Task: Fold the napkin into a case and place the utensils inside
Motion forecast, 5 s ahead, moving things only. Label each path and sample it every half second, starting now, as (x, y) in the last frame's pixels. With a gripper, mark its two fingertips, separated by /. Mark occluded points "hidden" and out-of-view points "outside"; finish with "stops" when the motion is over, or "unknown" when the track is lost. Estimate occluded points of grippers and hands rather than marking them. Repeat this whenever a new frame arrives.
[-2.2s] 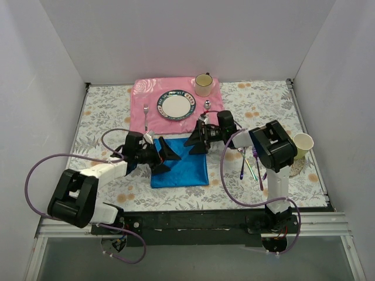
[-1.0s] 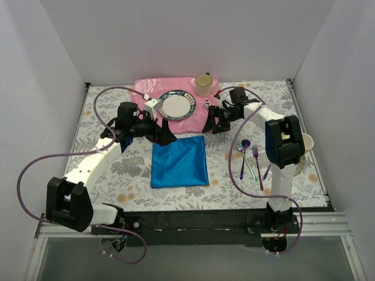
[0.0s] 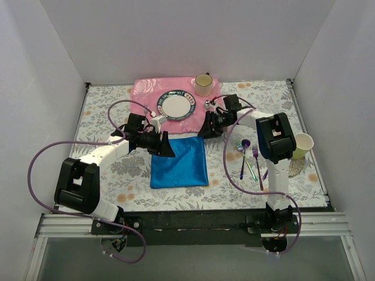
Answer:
robot's left gripper: (169, 154)/(175, 155) (167, 164)/(172, 164) (166, 165)/(171, 165) (191, 145)/(194, 149) (199, 148)/(201, 151) (199, 149)/(200, 151) (199, 150)/(200, 152) (193, 153)/(194, 155) (181, 174)/(182, 175) stops
robot's right gripper: (198, 136)/(203, 138) (200, 138)/(201, 138) (199, 138)/(199, 138) (198, 138)/(198, 138) (198, 138)/(198, 138) (197, 139)/(197, 139) (199, 146)/(199, 146) (200, 146)/(200, 146) (199, 147)/(199, 147) (198, 151)/(198, 151) (201, 157)/(201, 157)

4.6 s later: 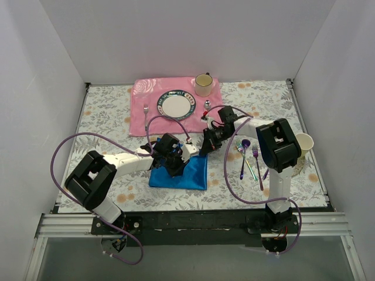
blue satin napkin: (178, 168) (179, 167) (180, 167) (181, 167) (183, 166) (185, 163) (186, 164) (186, 166) (185, 166) stops
robot's left gripper: (182, 173)/(182, 174) (182, 173)/(183, 174) (183, 172)/(184, 173) (183, 172)/(184, 173) (178, 170)/(179, 173) (178, 173)/(178, 174) (178, 173)/(178, 174) (178, 173)/(178, 174) (176, 175)/(177, 176) (173, 162)/(176, 165) (170, 147)/(173, 150)
robot's right gripper: (200, 155)/(200, 155) (200, 155)/(200, 155) (202, 159)/(202, 159) (204, 163)/(204, 163) (203, 158)/(203, 158) (204, 159)/(204, 159) (206, 162)/(206, 162) (210, 165)/(210, 165) (210, 165)/(210, 165) (207, 156)/(207, 156) (206, 153)/(206, 153)

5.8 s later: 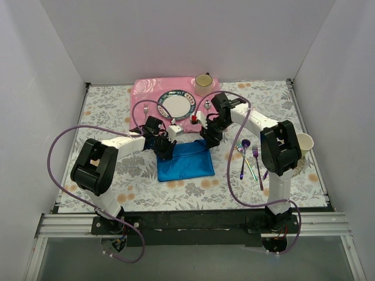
robot's left gripper: (171, 158)/(172, 159) (172, 158)/(173, 159) (172, 158)/(173, 159) (170, 160)/(171, 162) (174, 160)/(177, 165) (182, 175)/(183, 179) (183, 174)/(183, 176) (183, 174)/(183, 176) (174, 146)/(179, 149) (178, 152)/(180, 154) (180, 152)/(185, 154)
robot's right gripper: (206, 148)/(206, 142) (206, 136)/(208, 133) (204, 143)/(208, 142) (206, 145)/(206, 145) (207, 156)/(207, 156) (207, 155)/(207, 155) (208, 157)/(208, 157) (210, 162)/(210, 162) (208, 160)/(208, 160) (207, 155)/(207, 155) (207, 155)/(207, 155)

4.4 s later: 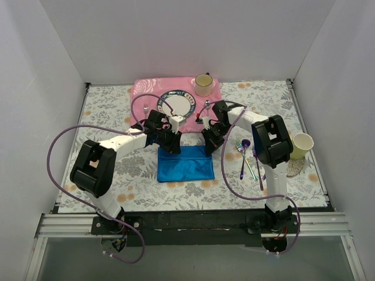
robot's left gripper: (178, 151)/(181, 153) (178, 156)/(182, 158) (191, 147)/(196, 144) (184, 154)/(188, 146) (174, 149)/(178, 140) (173, 148)/(174, 146) (197, 141)/(197, 140) (198, 145)/(199, 144) stops
robot's right gripper: (207, 155)/(207, 155) (207, 155)/(207, 155) (207, 154)/(207, 154) (205, 152)/(205, 152) (205, 152)/(205, 152) (205, 152)/(205, 152) (205, 152)/(205, 152) (205, 152)/(205, 152) (206, 149)/(208, 147) (203, 138)/(206, 137) (202, 148)/(203, 148)

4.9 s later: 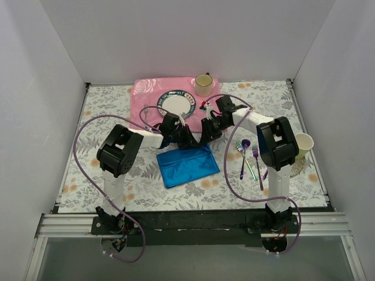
robot's left gripper: (199, 147)/(200, 146) (198, 147)/(200, 146) (189, 148)/(192, 148) (183, 149)/(187, 153) (199, 179)/(199, 186) (201, 176)/(201, 179) (202, 163)/(202, 165) (196, 155)/(196, 156) (194, 157)/(194, 158) stops
robot's right gripper: (200, 144)/(202, 144) (203, 148)/(204, 148) (205, 152)/(206, 152) (206, 153)/(206, 153) (206, 153)/(206, 153) (206, 153)/(206, 153) (206, 154)/(206, 154) (206, 154)/(206, 154) (204, 155)/(207, 153) (206, 153)/(210, 152) (207, 151)/(211, 150)

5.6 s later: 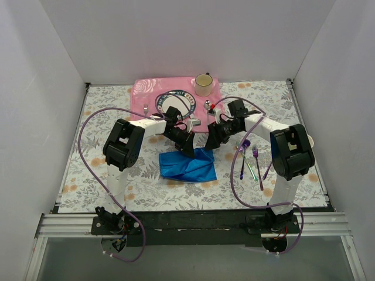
robot's left gripper: (194, 158)/(195, 158) (194, 158)/(195, 158) (191, 158)/(193, 159) (188, 149)/(191, 158) (198, 177)/(196, 187) (198, 178)/(198, 179) (195, 160)/(195, 161) (189, 158)/(190, 159) stops
robot's right gripper: (204, 150)/(209, 146) (200, 152)/(203, 149) (203, 153)/(203, 153) (202, 155)/(202, 155) (202, 155)/(202, 155) (202, 155)/(202, 155) (202, 155)/(202, 155) (201, 155)/(201, 155) (201, 153)/(202, 153) stops

